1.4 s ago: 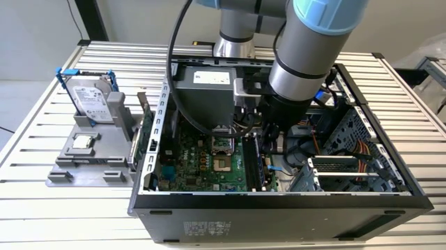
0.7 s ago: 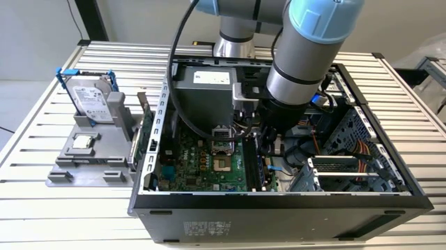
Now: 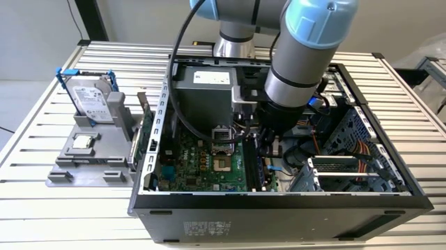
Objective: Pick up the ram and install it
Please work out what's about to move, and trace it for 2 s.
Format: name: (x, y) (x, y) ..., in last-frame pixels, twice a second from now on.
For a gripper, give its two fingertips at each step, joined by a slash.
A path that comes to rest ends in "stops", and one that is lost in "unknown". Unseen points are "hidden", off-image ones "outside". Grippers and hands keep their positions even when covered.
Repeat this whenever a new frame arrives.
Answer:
gripper: (260, 154)/(260, 154) (260, 153)/(260, 153) (262, 147)/(262, 147) (265, 141)/(265, 141) (267, 135)/(267, 135)

